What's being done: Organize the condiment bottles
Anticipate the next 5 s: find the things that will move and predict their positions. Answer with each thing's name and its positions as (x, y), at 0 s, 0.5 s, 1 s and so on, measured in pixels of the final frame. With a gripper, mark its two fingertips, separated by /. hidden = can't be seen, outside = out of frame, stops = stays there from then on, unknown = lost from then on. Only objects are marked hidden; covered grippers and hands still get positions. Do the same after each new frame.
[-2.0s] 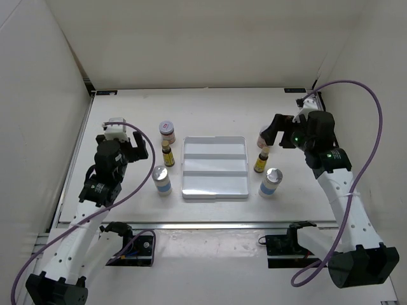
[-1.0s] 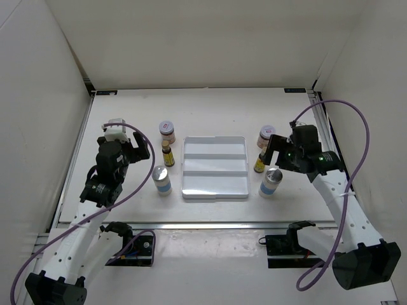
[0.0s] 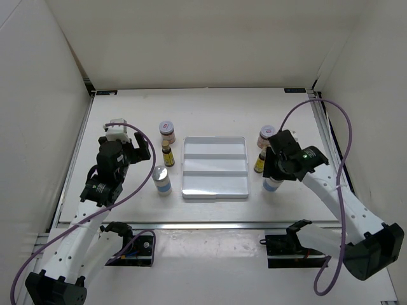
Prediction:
silver-lidded shaker with blue label: (273, 178) (244, 173) (240, 177) stops
silver-lidded shaker with blue label: (162, 180) (162, 180) (162, 180) (162, 180) (162, 180) (162, 180) (165, 176) (181, 163) (194, 178) (197, 177) (197, 177)
robot's left gripper: (124, 144)/(146, 142) (124, 144)/(146, 142) (128, 147)/(150, 145) (147, 160)/(166, 159) (155, 166)/(175, 167) (155, 169)/(173, 169) (155, 165)/(169, 165) (177, 149)/(192, 150) (190, 164)/(204, 166) (188, 157)/(209, 160) (171, 138)/(194, 141)
robot's right gripper: (267, 174)/(282, 176) (235, 169)/(250, 167) (229, 172)/(251, 169) (236, 143)/(261, 140) (238, 147)/(263, 144) (239, 148)/(264, 145) (240, 150)/(266, 146) (245, 150)/(271, 146) (248, 151)/(274, 147) (253, 151)/(279, 149) (253, 153)/(275, 153)

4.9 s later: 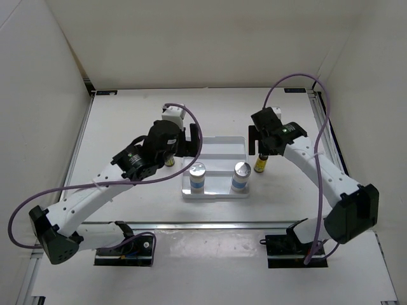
small yellow-labelled bottle: (261, 160) (261, 160) (260, 159) (249, 153) (238, 156) stops
small yellow-labelled bottle: (167, 154) (167, 154) (167, 154) (167, 154) (167, 154) (167, 154) (167, 154) (167, 153) (171, 145) (186, 143) (196, 150)
robot's left gripper: (177, 139)/(199, 141) (163, 144)/(185, 145) (161, 143)/(183, 145) (157, 145)/(179, 146) (152, 148)/(174, 148) (150, 150)/(172, 149) (153, 149)/(173, 148) (161, 141)/(169, 141) (163, 138)/(170, 137) (181, 124)/(188, 124) (193, 140)/(200, 141)
robot's right gripper: (256, 151)/(279, 151) (258, 155)/(273, 155) (261, 155)/(268, 155) (255, 144)/(263, 143) (238, 151)/(245, 150) (231, 152)/(249, 149) (231, 138)/(254, 135) (236, 140)/(259, 137) (239, 140)/(263, 137) (242, 143)/(266, 139) (248, 144)/(272, 141)

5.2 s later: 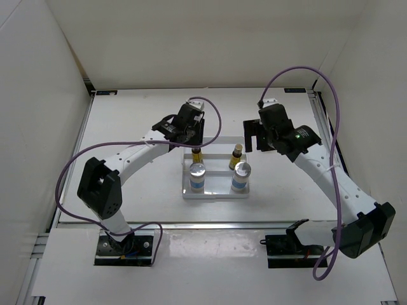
short white-lidded jar: hidden hidden (266, 137) (268, 137) (253, 131) (242, 129) (233, 131) (227, 133) (226, 138) stops
robot's left gripper: (192, 140)/(201, 142) (188, 132)/(209, 135) (150, 119)/(171, 118) (145, 129)/(165, 128) (144, 133)/(165, 132) (143, 135)/(164, 135) (143, 135)/(163, 134) (142, 135)/(162, 134) (145, 133)/(164, 131) (154, 127)/(173, 124) (160, 130)/(174, 129)
robot's right gripper: (248, 144)/(272, 141) (259, 140)/(283, 141) (255, 130)/(276, 132) (262, 139)/(276, 141) (249, 138)/(263, 136) (238, 136)/(251, 133) (227, 135)/(241, 132) (220, 139)/(233, 136) (221, 143)/(235, 139) (227, 126)/(246, 123) (239, 112)/(260, 112)

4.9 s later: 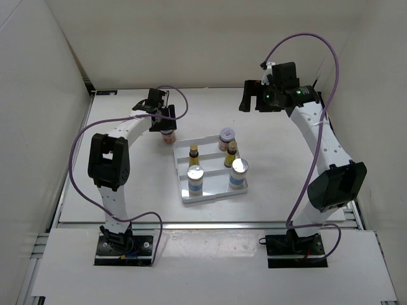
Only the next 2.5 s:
short white-lidded jar: (167, 132) (173, 129) (183, 132) (183, 142) (184, 144) (184, 145)
robot's left gripper: (160, 130)/(174, 129) (165, 119)/(180, 119) (177, 134)/(192, 135) (177, 140)/(192, 141) (175, 132)/(194, 132) (113, 113)/(136, 109)
robot's right gripper: (240, 108)/(260, 108) (242, 121)/(262, 122) (243, 125)/(263, 126) (243, 125)/(263, 127) (243, 125)/(263, 127) (248, 133)/(268, 136)

